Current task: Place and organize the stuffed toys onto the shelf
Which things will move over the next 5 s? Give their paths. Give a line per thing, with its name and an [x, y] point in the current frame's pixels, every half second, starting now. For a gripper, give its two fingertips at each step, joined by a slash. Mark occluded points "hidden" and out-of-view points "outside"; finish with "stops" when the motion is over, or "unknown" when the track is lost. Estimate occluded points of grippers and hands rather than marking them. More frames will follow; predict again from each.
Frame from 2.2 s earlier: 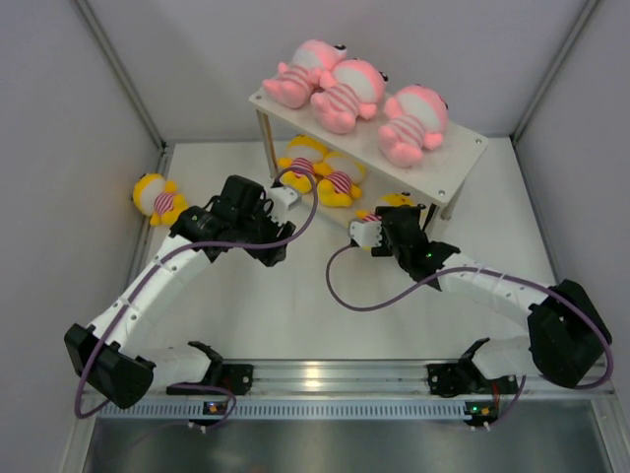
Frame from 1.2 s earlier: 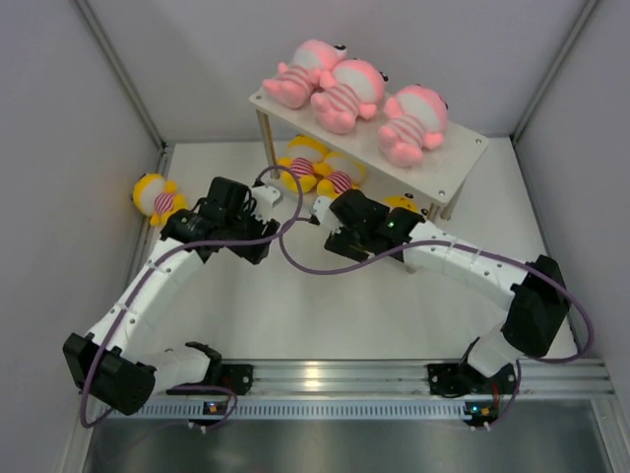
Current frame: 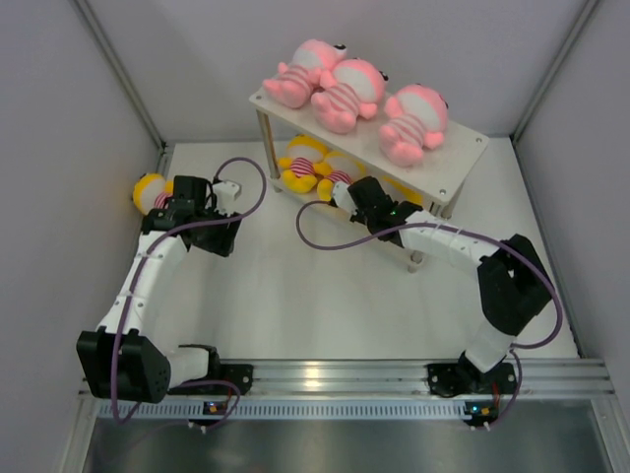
yellow striped plush toy: [386, 202] [374, 195] stops
yellow striped plush toy: [159, 199] [159, 199] [159, 199] [159, 199] [159, 199] [158, 199] [159, 196] [174, 201] [217, 221] [243, 240] [259, 256]
robot's left gripper: [213, 241]/[232, 249] [211, 240]/[231, 248] [207, 239]/[227, 246] [175, 220]/[197, 226] [151, 180]/[172, 185] [140, 185]/[162, 188] [144, 190]/[160, 192] [163, 192]/[163, 192] [227, 216]/[227, 216] [260, 232]/[260, 232] [262, 235]/[262, 235]
robot's right gripper: [384, 210]/[384, 209] [367, 211]/[367, 210] [362, 220]/[370, 202] [356, 217]/[370, 187] [363, 218]/[378, 187] [368, 229]/[381, 199] [369, 234]/[379, 204] [369, 229]/[379, 198] [339, 231]/[353, 191] [275, 276]/[275, 234] [257, 269]/[257, 259]

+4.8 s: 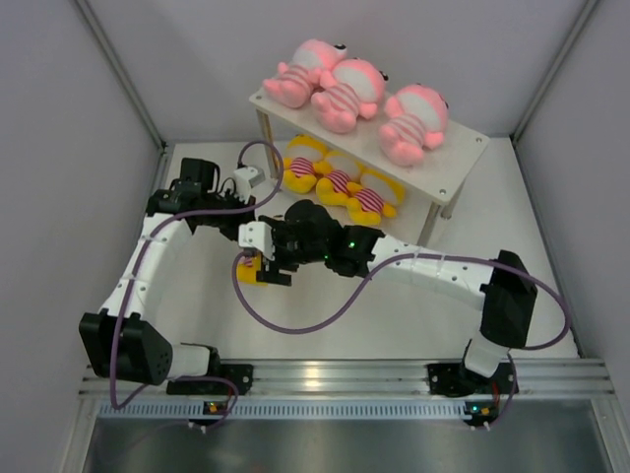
yellow striped plush toy: [252, 254] [274, 259] [345, 194] hidden hidden [415, 215] stops
robot's left gripper: [262, 236]/[262, 236] [247, 229]/[262, 238] [230, 224]/[248, 233] [230, 227]/[247, 237] [232, 230]/[249, 240] stops
robot's right gripper: [259, 276]/[260, 242] [277, 264]/[277, 262] [324, 212]/[325, 209] [371, 203]/[372, 200] [402, 212]/[403, 210] [401, 213]/[403, 211] [394, 219]/[408, 193] [397, 246]/[406, 224] [408, 236]/[408, 235] [410, 229]/[411, 227] [405, 240]/[413, 221]

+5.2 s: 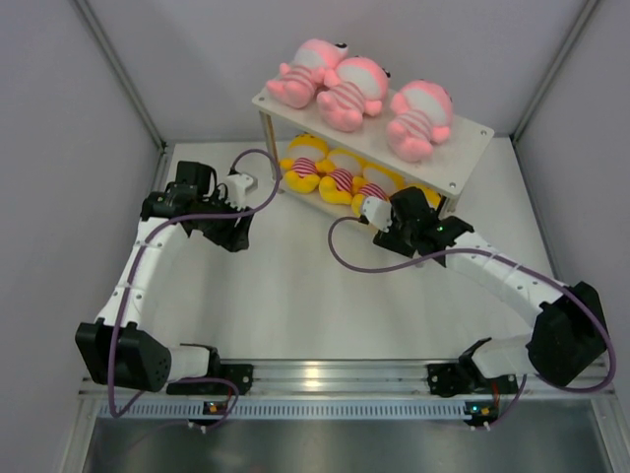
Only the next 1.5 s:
robot's left gripper: [231, 235]/[248, 246] [231, 238]/[248, 248] [227, 246]/[244, 256] [222, 248]/[240, 257]
robot's right gripper: [403, 240]/[414, 215] [364, 234]/[375, 196] [359, 129]/[402, 95] [567, 106]/[621, 125]

